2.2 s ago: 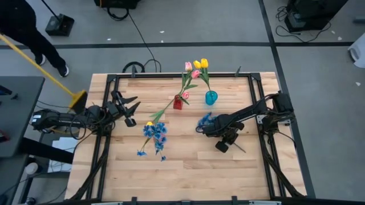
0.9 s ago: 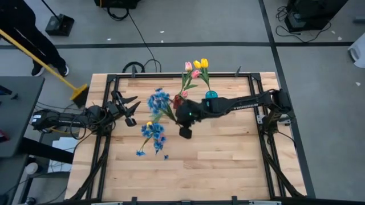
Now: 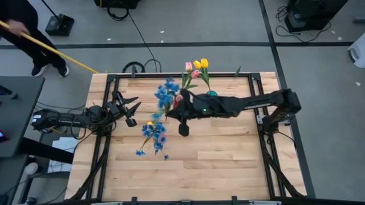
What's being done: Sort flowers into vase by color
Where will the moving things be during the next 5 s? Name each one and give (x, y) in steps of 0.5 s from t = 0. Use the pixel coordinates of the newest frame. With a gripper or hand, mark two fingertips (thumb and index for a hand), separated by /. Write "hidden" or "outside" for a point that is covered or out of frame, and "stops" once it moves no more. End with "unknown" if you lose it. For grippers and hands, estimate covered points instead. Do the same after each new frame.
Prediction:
blue flower bunch: (166, 99) (166, 96) (167, 99) (180, 103) (185, 110) (184, 109) (186, 106) (183, 101) (171, 97) stops
pink tulip: (180, 117) (179, 118) (176, 119) (173, 120) stops
yellow broom: (55, 51) (46, 56) (40, 61) (33, 61) (25, 75) (32, 87) (37, 87) (35, 81) (34, 81) (37, 97) (34, 74)
hand on the left: (29, 33)/(22, 36) outside outside outside outside (9, 58)/(6, 61) outside outside outside outside outside
robot's left gripper: (139, 98)/(141, 102) (138, 98)/(141, 103) (139, 98)/(141, 103) (139, 100)/(141, 105) (139, 99)/(141, 104) (144, 109)/(145, 115) (150, 123)/(149, 128) (151, 126)/(150, 130) (153, 106)/(155, 110) (159, 104)/(160, 111) (161, 102)/(162, 108)
robot's right gripper: (166, 114)/(166, 113) (169, 113)/(169, 112) (170, 110)/(170, 109) (169, 118)/(169, 117) (169, 128)/(169, 127) (167, 126)/(167, 125) (172, 122)/(172, 121) (168, 124)/(168, 124) (163, 110)/(163, 109) (161, 107)/(161, 106) (160, 107)/(160, 106)

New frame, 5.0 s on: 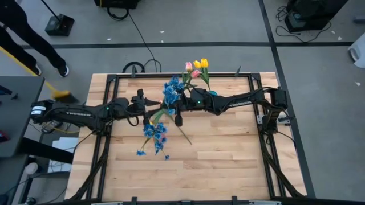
blue flower bunch: (171, 97) (164, 92) (146, 91) (133, 93) (137, 98) (145, 102) (151, 105) (155, 109) (157, 114) stops
yellow broom: (34, 74) (27, 72) (33, 62) (46, 39) (57, 27) (79, 31) (115, 27) (138, 19) (151, 14) hidden hidden
hand on the left: outside outside outside outside (30, 1)/(27, 3) (53, 10)/(50, 13) (90, 10)/(86, 13) outside outside outside outside
robot's left gripper: (161, 102)/(162, 108) (161, 105)/(161, 106) (148, 104)/(148, 105) (144, 114)/(144, 114) (148, 120)/(148, 120) (153, 125)/(153, 125) (158, 126)/(158, 126) (160, 131)/(160, 132) (161, 130)/(161, 133) (161, 128)/(161, 133) (161, 126)/(161, 131)
robot's right gripper: (160, 107)/(160, 106) (161, 110)/(161, 106) (168, 116)/(168, 109) (175, 128)/(174, 121) (174, 129)/(174, 122) (174, 127)/(174, 120) (174, 127)/(174, 120) (175, 129)/(174, 122) (175, 129)/(174, 122) (172, 141)/(171, 134) (161, 142)/(161, 130)

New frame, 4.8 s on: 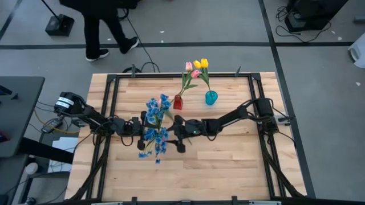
blue flower bunch: (158, 113) (157, 111) (156, 114) (158, 116) (161, 117) (161, 119) (159, 119) (158, 123) (158, 128) (157, 129) (154, 126)
blue flower bunch: (155, 142) (157, 140) (161, 143) (164, 144) (167, 143) (168, 143) (167, 143) (166, 143) (165, 145) (164, 146) (160, 147)
yellow broom: hidden hidden (132, 10) (124, 13) (111, 17) (89, 16) (83, 13) hidden hidden (80, 5) (74, 6)
robot's left gripper: (161, 128)/(161, 133) (161, 126)/(161, 131) (161, 128)/(160, 133) (159, 128)/(158, 133) (161, 125)/(160, 131) (169, 124)/(168, 132) (170, 124)/(170, 130) (170, 131)/(169, 131) (169, 134)/(169, 135) (168, 136)/(168, 137) (167, 130)/(165, 137)
robot's right gripper: (165, 142)/(164, 132) (157, 145)/(157, 134) (161, 147)/(158, 138) (168, 150)/(164, 141) (167, 148)/(164, 138) stops

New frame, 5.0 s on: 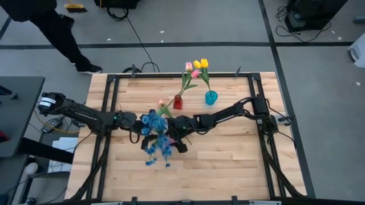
pink tulip: (173, 120) (173, 120) (173, 120) (173, 120) (173, 120) (173, 120) (173, 120) (172, 118) (170, 109) (168, 100) (166, 92)
yellow broom: (74, 6) (77, 9) (77, 9) hidden (13, 42) (9, 52) (13, 53) (18, 50) (12, 41) (7, 32) (3, 27)
black long-handled dustpan: (59, 23) (55, 27) (39, 39) (32, 70) (33, 81) stops
robot's left gripper: (167, 130)/(165, 137) (163, 124)/(161, 133) (162, 124)/(161, 129) (163, 128)/(163, 129) (160, 122)/(159, 131) (153, 119)/(152, 130) (152, 115)/(152, 126) (149, 113)/(150, 124) (148, 112)/(149, 123) (148, 112)/(149, 123) (142, 100)/(145, 111)
robot's right gripper: (166, 146)/(163, 137) (164, 145)/(161, 136) (164, 145)/(161, 136) (164, 145)/(160, 136) (163, 144)/(161, 134) (172, 139)/(171, 128) (175, 131)/(178, 122) (176, 125)/(177, 123) (185, 120)/(185, 119) (181, 108)/(181, 108) (172, 98)/(172, 98)

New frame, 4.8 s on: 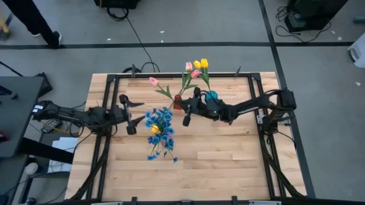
pink tulip: (167, 95) (164, 89) (162, 86) (161, 88) (161, 91) (160, 88) (160, 87) (159, 88) (159, 88) (159, 88) (163, 83)
yellow broom: (3, 27) hidden hidden hidden hidden (64, 2) (66, 5) (71, 10) (72, 15) (62, 20) (54, 24)
robot's right gripper: (174, 101)/(175, 101) (167, 93)/(167, 93) (166, 89)/(166, 89) (167, 90)/(167, 90) (164, 93)/(164, 92) (165, 91)/(165, 90) (165, 91)/(166, 90) (169, 92)/(172, 88) (179, 91)/(183, 88) (170, 97)/(173, 94) (163, 91)/(165, 88)

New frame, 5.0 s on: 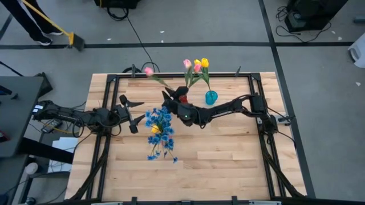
pink tulip: (163, 83) (163, 80) (163, 76) (163, 75) (163, 75) (164, 74) (164, 78) (168, 80) (184, 87) (194, 91) (193, 91)
red glass vase: (184, 102) hidden hidden hidden hidden (184, 102) hidden hidden hidden (192, 104) (192, 104)
yellow broom: (54, 24) (55, 21) (57, 19) (48, 25) (38, 33) (26, 41) (34, 50) (21, 47) (17, 57) (14, 63) hidden
robot's right gripper: (163, 91)/(165, 88) (162, 87)/(165, 84) (163, 81)/(166, 77) (164, 84)/(167, 80) (164, 80)/(169, 74) (166, 77)/(167, 75) (168, 80)/(169, 79) (169, 80)/(170, 80) (182, 88)/(182, 88) (192, 90)/(192, 89) (190, 86)/(190, 85)

